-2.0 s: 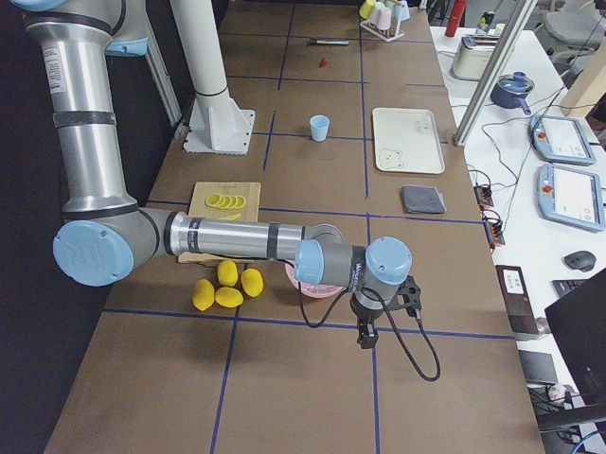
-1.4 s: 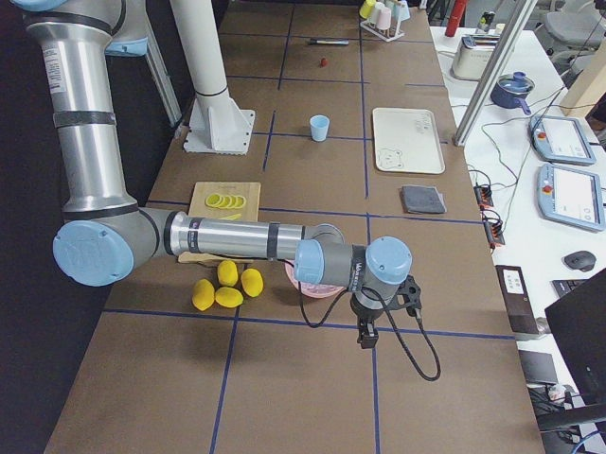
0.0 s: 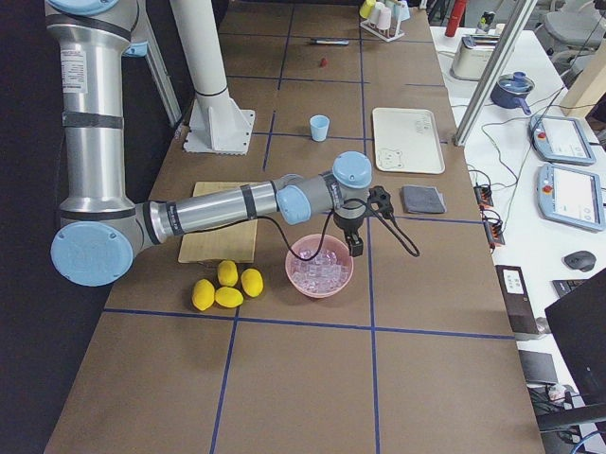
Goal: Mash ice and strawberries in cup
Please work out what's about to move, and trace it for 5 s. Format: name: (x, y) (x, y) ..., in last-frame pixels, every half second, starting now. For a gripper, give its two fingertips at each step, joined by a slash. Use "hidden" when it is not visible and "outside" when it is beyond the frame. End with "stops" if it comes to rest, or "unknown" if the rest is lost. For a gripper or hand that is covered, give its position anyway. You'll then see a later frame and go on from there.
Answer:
clear ice cube: (325, 264) (325, 264) (325, 264) (325, 263) (325, 261) (325, 259) (327, 256) (342, 241) (339, 191) (337, 142) (332, 126)
robot's right gripper: (343, 229)/(354, 255) (324, 231)/(334, 254) (316, 242)/(325, 262) (314, 246)/(322, 264) (315, 247)/(323, 264) (317, 252)/(321, 261) (321, 250)/(323, 256) (340, 227)/(343, 233) (348, 179)/(351, 184) (337, 136)/(339, 141) (323, 116)/(324, 120)

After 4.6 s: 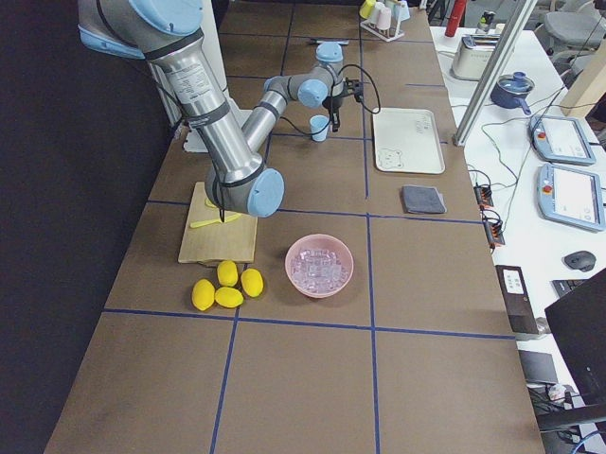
clear ice cube: (336, 130) (331, 124) (326, 119) (323, 116) hidden hidden hidden hidden hidden hidden hidden
robot's right gripper: (334, 128)/(335, 132) (322, 115)/(322, 119) (322, 113)/(323, 117) (321, 110)/(322, 120) (327, 111)/(328, 126) (345, 140)/(349, 157) (344, 187)/(350, 208) (323, 232)/(331, 255) (314, 259)/(322, 282) stops

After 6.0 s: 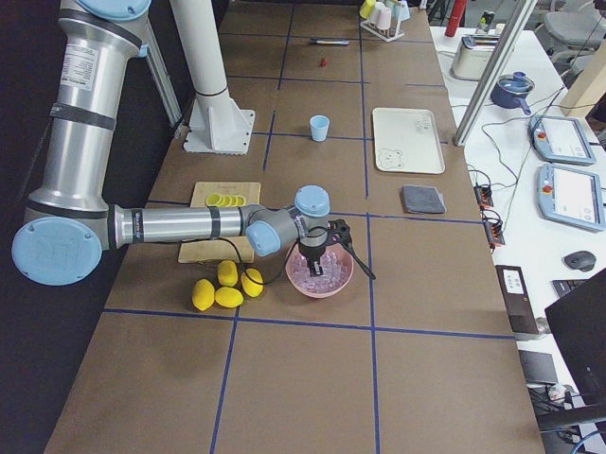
clear ice cube: (316, 274) (328, 223) (340, 174) (333, 155) (324, 130) (318, 112) hidden hidden hidden hidden hidden
robot's right gripper: (312, 263)/(314, 271) (324, 221)/(327, 228) (336, 168)/(337, 175) (331, 132)/(331, 137) (321, 114)/(320, 119) (319, 109)/(318, 113) (317, 105)/(317, 118) (325, 112)/(325, 126) (336, 141)/(340, 158) (336, 181)/(344, 201) (324, 229)/(333, 253)

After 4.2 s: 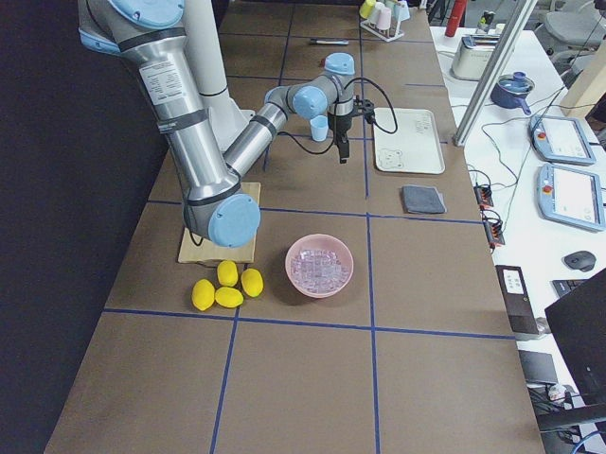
clear ice cube: (329, 284) (329, 284) (329, 284) (329, 284) (329, 284) (333, 271) (340, 248) (347, 213) (348, 157) (337, 139) (327, 121)
robot's right gripper: (339, 154)/(345, 172) (332, 199)/(340, 221) (322, 245)/(330, 269) (321, 257)/(327, 282) (322, 262)/(327, 284) (323, 267)/(326, 281) (326, 264)/(328, 271) (348, 205)/(349, 212) (344, 152)/(345, 157) (329, 122)/(329, 126) (322, 108)/(321, 112)

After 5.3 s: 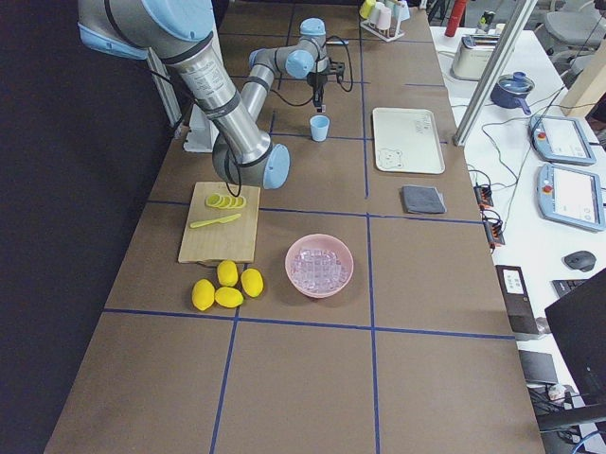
robot's left gripper: outside/(339, 3) outside/(339, 4) outside/(340, 2) outside/(345, 1) outside/(355, 4) outside/(357, 4) (353, 11)/(350, 18) (339, 33)/(337, 41) (334, 48)/(332, 56) (330, 55)/(327, 64) (327, 59)/(325, 65)
robot's right gripper: (320, 109)/(319, 113) (319, 103)/(317, 117) (338, 105)/(337, 120) (371, 144)/(376, 162) (372, 205)/(383, 228) (347, 266)/(359, 296) (337, 277)/(346, 309) (336, 278)/(345, 311) (336, 279)/(344, 312) stops

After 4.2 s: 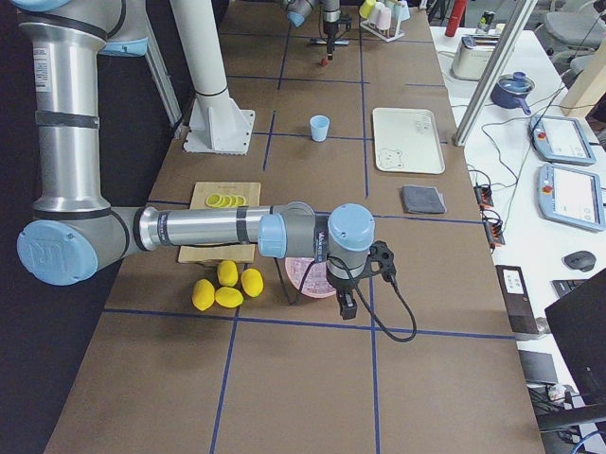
red strawberry: (324, 62) (324, 62) (324, 62) (324, 64) (326, 71) (328, 78) (328, 89) (325, 105) hidden hidden hidden
robot's left gripper: (333, 52)/(331, 60) (328, 57)/(326, 65) (327, 61)/(325, 65) (327, 60)/(326, 63) (337, 59)/(336, 62) (340, 65)/(340, 68) (329, 94)/(329, 98) (326, 108)/(326, 112) (325, 103)/(326, 114) (326, 89)/(325, 101) (345, 46)/(341, 57)
robot's right gripper: (335, 279)/(344, 312) (334, 280)/(342, 313) (333, 281)/(341, 314) (333, 280)/(341, 313) (333, 279)/(341, 312) (332, 280)/(340, 313) (331, 281)/(338, 314) (329, 282)/(337, 315) (329, 282)/(337, 315) (329, 282)/(337, 315) (324, 289)/(331, 322)

